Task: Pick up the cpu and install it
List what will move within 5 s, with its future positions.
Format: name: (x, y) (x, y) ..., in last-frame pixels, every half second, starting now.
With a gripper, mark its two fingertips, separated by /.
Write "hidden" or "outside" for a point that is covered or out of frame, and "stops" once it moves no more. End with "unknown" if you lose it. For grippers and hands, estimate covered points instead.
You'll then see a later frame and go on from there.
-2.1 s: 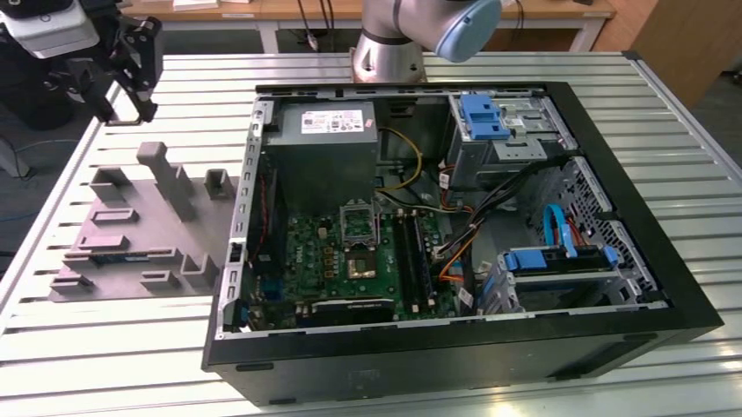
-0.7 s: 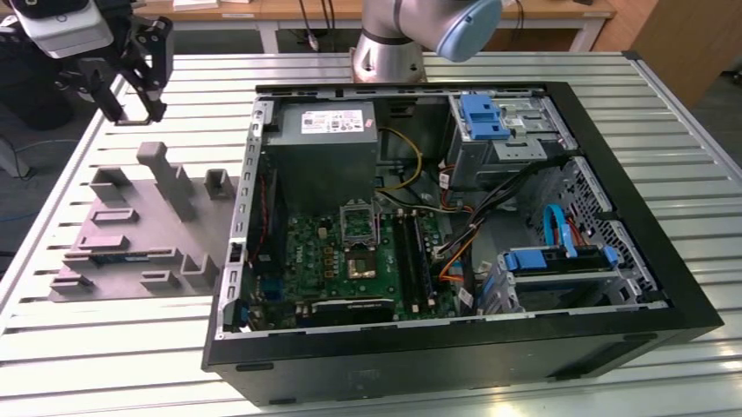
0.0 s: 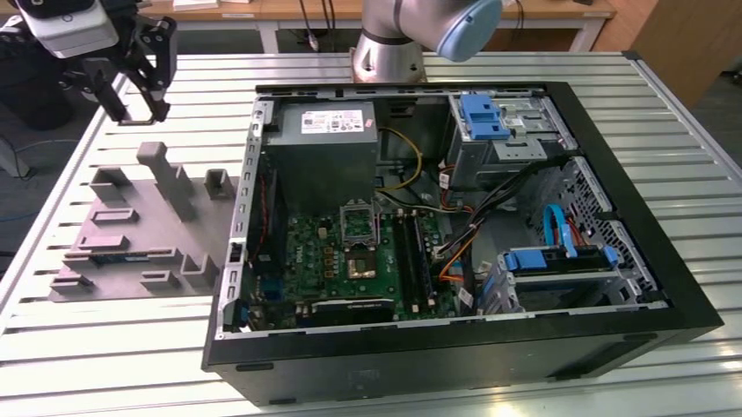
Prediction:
square silver CPU chip: (137, 115) (139, 115) (141, 115) (143, 115) (144, 115) (146, 115) (147, 115) stops
gripper: (161, 120)/(125, 121) (164, 120)/(127, 121) (165, 120)/(129, 121) (167, 119)/(130, 120) (168, 119)/(132, 120) (170, 119)/(134, 120) (172, 119)/(135, 120) stops

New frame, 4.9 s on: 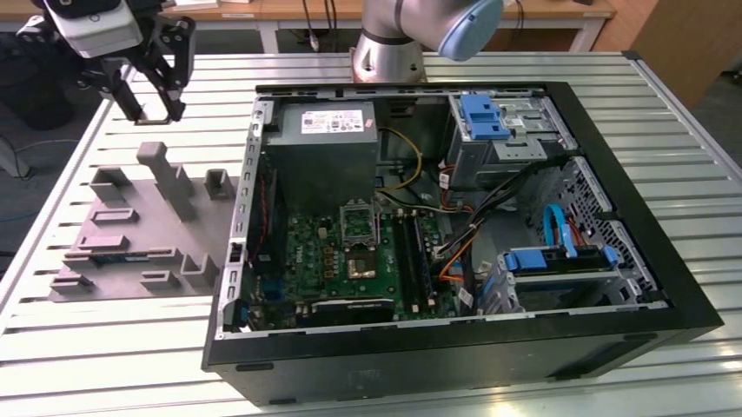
square silver CPU chip: (152, 115) (154, 115) (155, 115) (157, 115) (157, 115) (159, 115) (160, 115) (162, 115) stops

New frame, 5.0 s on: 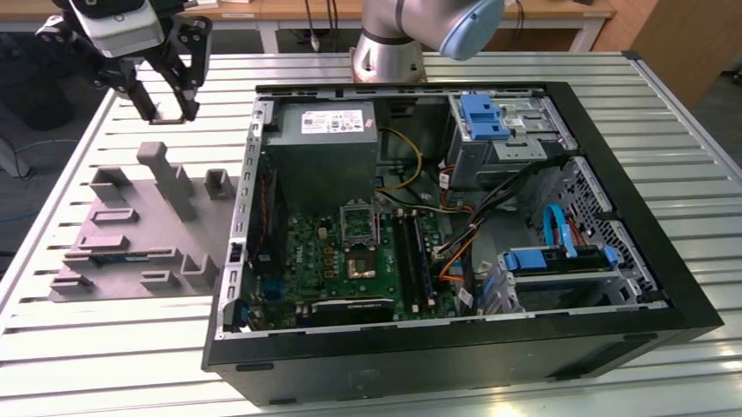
square silver CPU chip: (167, 114) (168, 114) (170, 114) (171, 114) (172, 114) (174, 114) (175, 114) (177, 114) (180, 114) stops
gripper: (191, 118)/(155, 119) (192, 118)/(156, 119) (194, 118)/(158, 119) (195, 118)/(159, 119) (196, 118)/(160, 119) (197, 118)/(161, 119) (198, 118)/(162, 119) (200, 118)/(163, 119) (202, 118)/(165, 119) (206, 118)/(169, 119) (211, 118)/(175, 119)

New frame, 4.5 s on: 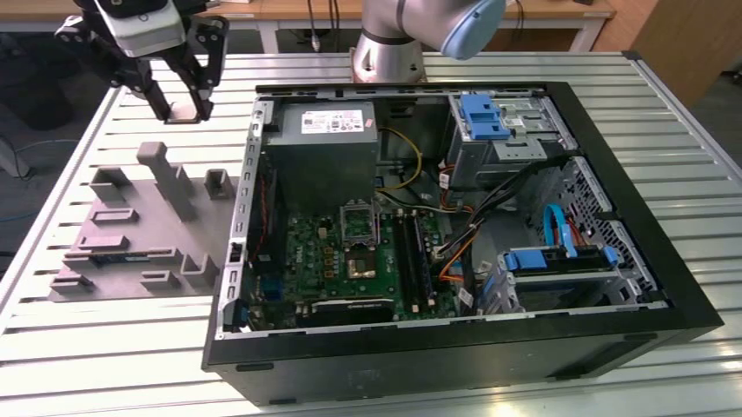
square silver CPU chip: (182, 114) (184, 114) (185, 115) (187, 116) (189, 118) (191, 119) (192, 119) (194, 119) (196, 119) stops
gripper: (206, 118)/(169, 119) (211, 118)/(175, 119) (212, 118)/(176, 119) (212, 119)/(176, 120) (211, 124)/(174, 124) (214, 124)/(177, 125) (216, 124)/(179, 125) (218, 124)/(181, 125) stops

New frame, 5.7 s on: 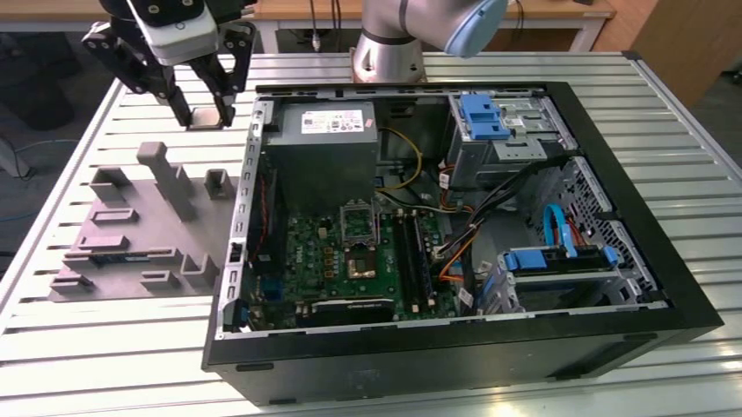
square silver CPU chip: (205, 119) (207, 118) (209, 118) (211, 118) (213, 118) (215, 118) (217, 118) (221, 118) stops
gripper: (228, 124)/(191, 124) (230, 123)/(193, 124) (232, 123)/(195, 124) (234, 123)/(197, 124) (235, 123)/(199, 124) (237, 123)/(200, 124) (240, 123)/(203, 124) (243, 123)/(206, 124) stops

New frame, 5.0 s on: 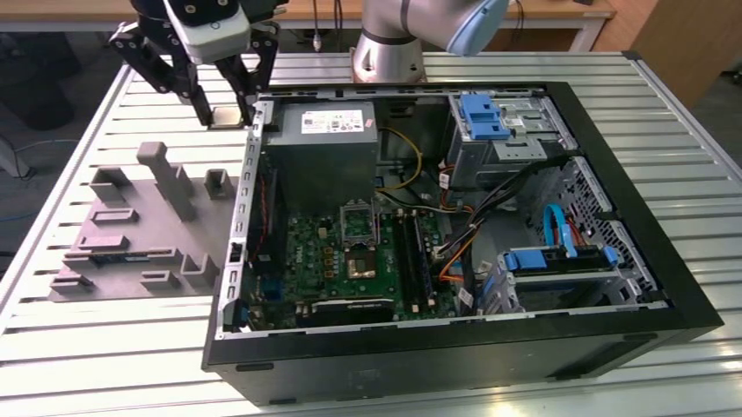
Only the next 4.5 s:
square silver CPU chip: (226, 117) (233, 117) (237, 118) (240, 119) (243, 120) (246, 121) (250, 121) (254, 122) (261, 122) (264, 122)
gripper: (248, 123)/(212, 124) (254, 122)/(218, 123) (262, 122)/(225, 123) (262, 125)/(225, 125) (262, 127)/(225, 128) (267, 127)/(230, 128) (271, 127)/(235, 128) (276, 126)/(239, 127) (280, 126)/(243, 127) (289, 126)/(252, 127)

